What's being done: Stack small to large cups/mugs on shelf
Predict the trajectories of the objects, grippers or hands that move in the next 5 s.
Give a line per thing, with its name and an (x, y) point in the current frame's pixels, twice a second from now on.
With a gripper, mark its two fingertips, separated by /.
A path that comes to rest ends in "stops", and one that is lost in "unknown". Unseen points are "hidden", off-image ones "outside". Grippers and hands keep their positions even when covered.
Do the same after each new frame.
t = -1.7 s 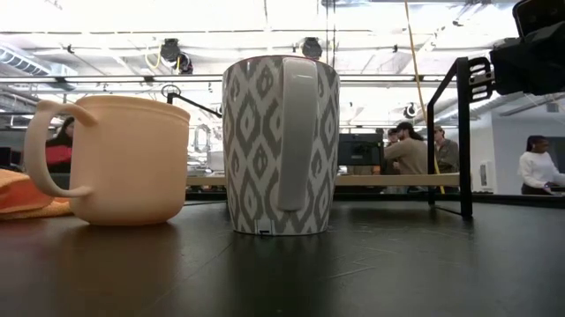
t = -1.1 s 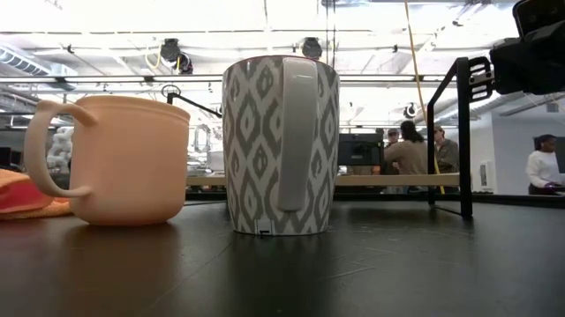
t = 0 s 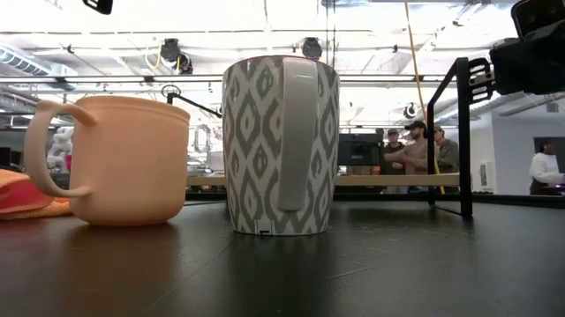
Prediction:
left gripper: outside outside (119, 49)/(117, 53) (113, 60)/(113, 65) (105, 70)/(107, 74) (102, 66)/(104, 70) (105, 41)/(103, 46) (102, 12)/(102, 17) (121, 7)/(124, 11) (162, 7)/(165, 10) (173, 32)/(178, 31)

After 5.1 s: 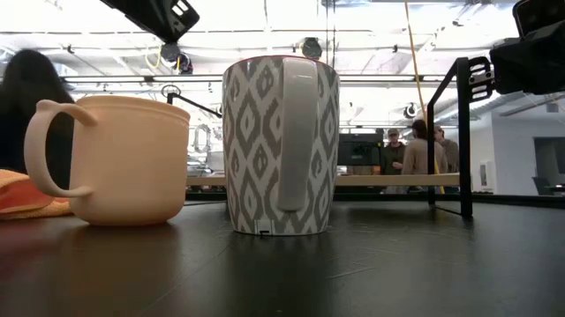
peach plastic mug: (117, 159) (117, 159) (117, 159) (116, 159) (116, 157) (122, 147) (128, 138) (134, 127) (142, 107) (154, 86) (170, 62)
left gripper: (171, 41)/(176, 39) (160, 48)/(194, 77) (139, 113)/(184, 123) (152, 122)/(177, 127) (163, 127)/(173, 128) (169, 117)/(179, 118) (176, 107)/(185, 108) (182, 95)/(190, 97) (186, 79)/(194, 80) (193, 59)/(201, 61) (206, 36)/(214, 38)

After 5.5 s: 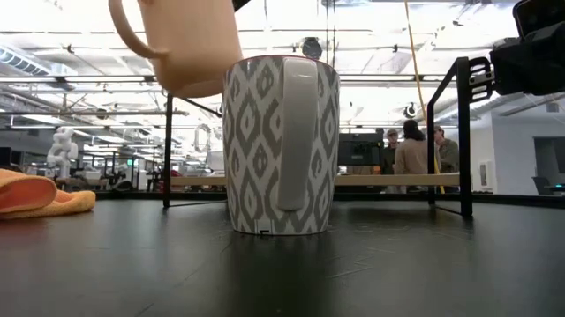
peach plastic mug: (185, 37) (198, 82) (224, 92) (253, 90) (275, 85) hidden hidden hidden hidden hidden hidden
left gripper: (219, 12)/(226, 14) (224, 58)/(230, 60) (245, 68)/(251, 70) (269, 68)/(274, 69) (284, 64)/(290, 65) (284, 74)/(290, 76) (284, 86)/(290, 87) (284, 102)/(289, 103) (282, 116)/(288, 117) (282, 121)/(287, 122) (281, 123)/(286, 124)
right gripper: (490, 54)/(491, 59) (489, 52)/(490, 57) (489, 55)/(490, 60) (489, 58)/(490, 64) (487, 56)/(488, 61) (487, 58)/(488, 63) (487, 60)/(488, 65) (487, 61)/(488, 66) (486, 63)/(487, 68) stops

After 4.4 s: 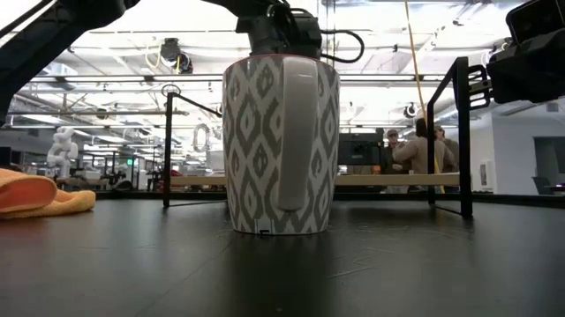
left gripper: (282, 121)/(287, 122) (281, 122)/(287, 123) (281, 124)/(286, 125) (280, 125)/(286, 126) (277, 126)/(289, 127) (272, 125)/(293, 127) (271, 125)/(293, 127) (271, 119)/(293, 122) (269, 86)/(287, 95) (262, 62)/(273, 75) (238, 53)/(249, 65)

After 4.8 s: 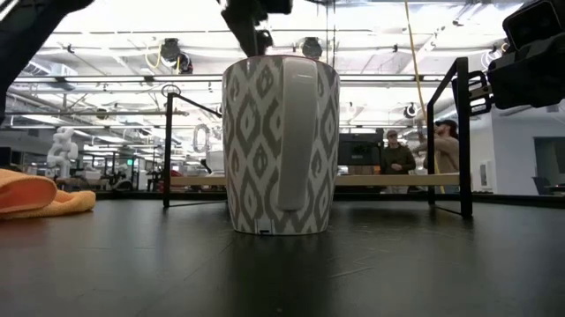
left gripper: (252, 62)/(264, 72) (216, 40)/(226, 55) (180, 18)/(188, 38) (153, 17)/(165, 42) (154, 12)/(160, 41) (154, 11)/(160, 38) (162, 61)/(169, 81) (158, 78)/(164, 96) (153, 74)/(161, 92) (145, 94)/(153, 109) (143, 101)/(150, 113)

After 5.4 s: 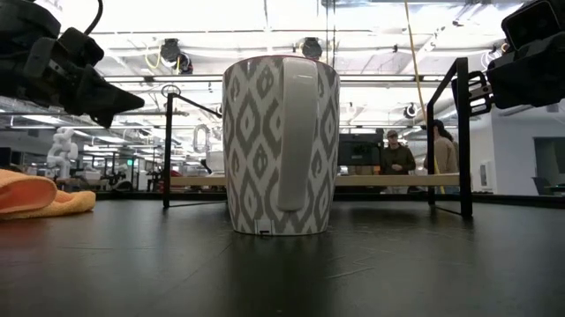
left gripper: (144, 101)/(144, 105) (145, 109)/(145, 113) (145, 122)/(144, 125) stops
right gripper: (487, 72)/(488, 77) (482, 43)/(483, 48) (447, 28)/(448, 33) (406, 9)/(409, 13) (351, 7)/(354, 11) (312, 20)/(314, 23) (312, 37)/(314, 41) (296, 43)/(298, 47) (270, 61)/(275, 64) (272, 75)/(281, 78) (271, 100)/(290, 104)

